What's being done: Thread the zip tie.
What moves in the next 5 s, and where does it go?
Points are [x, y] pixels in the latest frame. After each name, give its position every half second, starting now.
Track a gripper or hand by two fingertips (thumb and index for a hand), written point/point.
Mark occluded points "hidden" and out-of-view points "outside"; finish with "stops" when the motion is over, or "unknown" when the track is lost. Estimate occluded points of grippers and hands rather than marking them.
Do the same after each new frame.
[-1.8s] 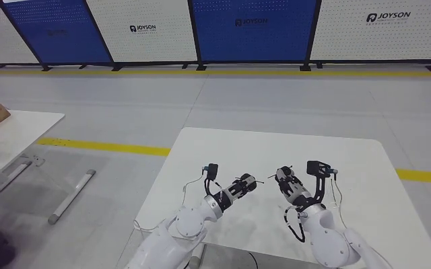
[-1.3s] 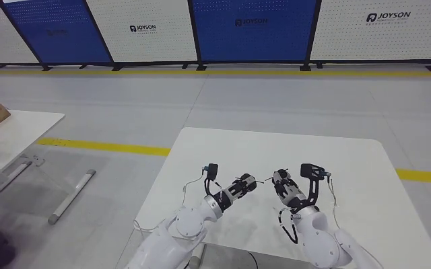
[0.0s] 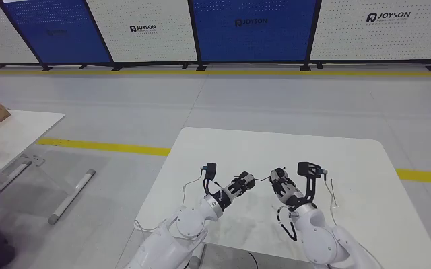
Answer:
robot's right gripper: [270, 172]/[270, 172] [269, 172]/[269, 172] [264, 174]/[265, 174] [271, 172]/[271, 172] [271, 173]/[271, 173] [268, 173]/[269, 173] [265, 174]/[266, 174] [263, 174]/[263, 174] [264, 175]/[265, 175] [260, 174]/[270, 177] [266, 176]/[266, 176]

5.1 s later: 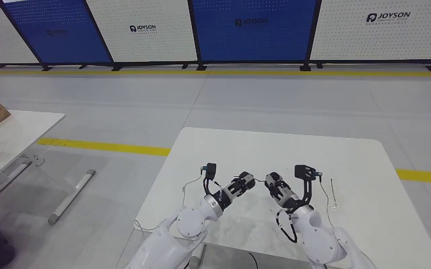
black zip tie: [272, 180] [270, 180] [270, 180] [269, 179] [268, 178] [267, 177] stops
robot's right gripper: [265, 176]/[265, 176] [264, 175]/[264, 175] [264, 175]/[264, 175] [255, 175]/[274, 179] [261, 177]/[270, 179] [262, 175]/[266, 176] [264, 174]/[264, 174] [263, 174]/[263, 174] [262, 174]/[262, 174] stops

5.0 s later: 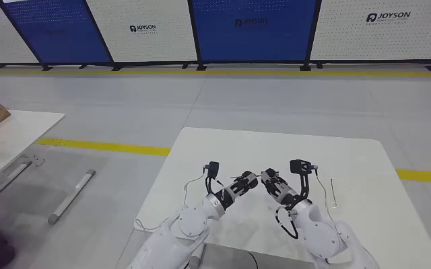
robot's left gripper: [255, 174]/[255, 174] [254, 172]/[254, 172] [255, 174]/[255, 174] [257, 177]/[257, 177] [258, 178]/[258, 178] [249, 182]/[258, 172] [254, 176]/[255, 176] [255, 177]/[259, 172] [256, 177]/[260, 172] [258, 174]/[258, 174] [256, 170]/[256, 170]
robot's right gripper: [259, 173]/[261, 173] [255, 173]/[278, 177] [259, 172]/[270, 173] [263, 175]/[263, 175] [265, 175]/[266, 175] [270, 175]/[271, 175] [270, 174]/[271, 174] [270, 174]/[271, 174] [269, 174]/[270, 174] [270, 173]/[271, 173] [262, 173]/[279, 177]

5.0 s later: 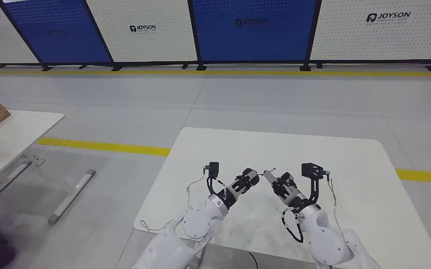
robot's right gripper: [262, 173]/[279, 177] [268, 176]/[293, 184] [263, 175]/[288, 179] [269, 173]/[270, 173] [270, 173]/[270, 173] [270, 172]/[270, 172] [269, 174]/[281, 177] [270, 179]/[299, 187] [266, 182]/[301, 182] [261, 185]/[293, 181] [262, 182]/[287, 179]

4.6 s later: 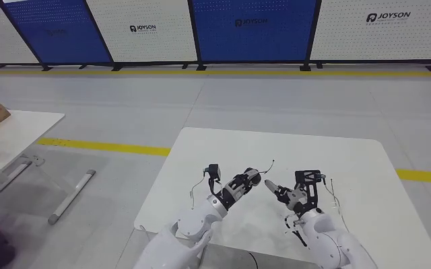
black zip tie: [252, 174] [253, 175] [254, 177] [255, 178] stops
black zip tie: [267, 171] [268, 173] [269, 175] [271, 177] [272, 177] [270, 177] [270, 179] [270, 179] stops
robot's left gripper: [257, 169]/[257, 169] [258, 170]/[258, 170] [260, 173]/[260, 173] [261, 174]/[261, 174] stops
robot's right gripper: [263, 183]/[295, 180] [264, 181]/[282, 179] [262, 181]/[279, 179] [263, 182]/[274, 180] [261, 181]/[272, 179] [266, 180]/[266, 180] [263, 185]/[263, 184] [262, 186]/[263, 185] [257, 185]/[273, 182] [263, 182]/[269, 181] [264, 183]/[264, 183]

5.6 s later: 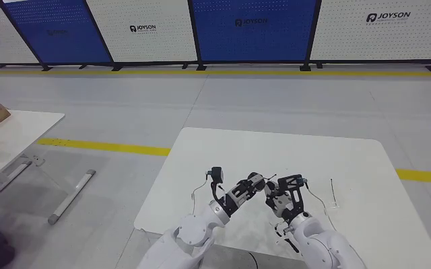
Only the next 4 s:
black zip tie: [255, 178] [254, 178] [254, 179] [251, 176] [241, 172] [237, 168] [229, 166] stops
black zip tie: [269, 179] [267, 180] [267, 180] [266, 178] [251, 174] [247, 169] [237, 165] stops
robot's left gripper: [262, 175]/[262, 174] [262, 175]/[262, 175] [262, 176]/[262, 176] [257, 172]/[257, 172] [241, 166]/[241, 165] [241, 164]/[241, 164] [229, 160]/[229, 160] stops
robot's right gripper: [262, 186]/[263, 186] [262, 187]/[262, 187] [262, 189]/[262, 189] [270, 177]/[287, 178] [331, 173]/[333, 184] [348, 174]/[341, 187] [376, 161]/[357, 182] stops

